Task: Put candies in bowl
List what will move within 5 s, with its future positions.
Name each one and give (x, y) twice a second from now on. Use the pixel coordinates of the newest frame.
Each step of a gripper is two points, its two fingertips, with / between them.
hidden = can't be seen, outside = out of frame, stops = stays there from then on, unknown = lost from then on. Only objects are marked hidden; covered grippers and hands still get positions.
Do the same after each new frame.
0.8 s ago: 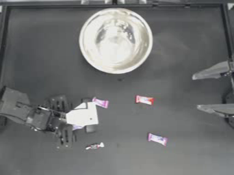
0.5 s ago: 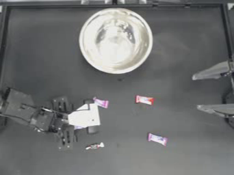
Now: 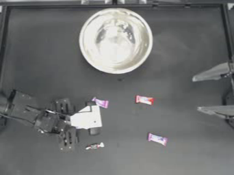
purple and white wrapped candy: hidden hidden hidden hidden hidden (108, 37) hidden (118, 55) stops
left gripper: (74, 116)/(77, 136) (74, 121)/(76, 132) (78, 112)/(78, 119) (83, 91)/(84, 98) (98, 54)/(100, 61) (110, 32)/(113, 41) (113, 27)/(117, 44) (110, 21)/(115, 43) (100, 46)/(105, 68) (85, 65)/(87, 87) (76, 69)/(77, 92)
right gripper: (193, 79)/(197, 109) (193, 81)/(198, 110) (193, 81)/(198, 111) (193, 81)/(198, 111) (193, 81)/(198, 111) (193, 81)/(198, 111) (193, 81)/(198, 111) (193, 81)/(198, 111) (191, 82)/(196, 110) (188, 84)/(192, 111) (175, 79)/(175, 103)

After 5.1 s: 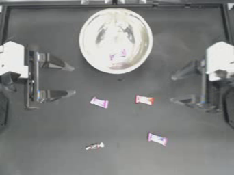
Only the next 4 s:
red and white wrapped candy: (145, 100) (145, 100) (145, 100) (145, 100) (145, 100) (143, 102) (140, 94) (133, 76) (127, 58)
left gripper: (74, 69)/(76, 92) (69, 73)/(70, 96) (66, 75)/(68, 97) (65, 75)/(67, 97) (64, 76)/(65, 98) (63, 76)/(64, 98) stops
right gripper: (171, 78)/(170, 100) (155, 83)/(153, 104) (146, 85)/(143, 105) (143, 89)/(140, 108) (142, 93)/(139, 109) (141, 97)/(140, 107) (138, 91)/(137, 98) (132, 73)/(131, 79) (127, 55)/(126, 61)

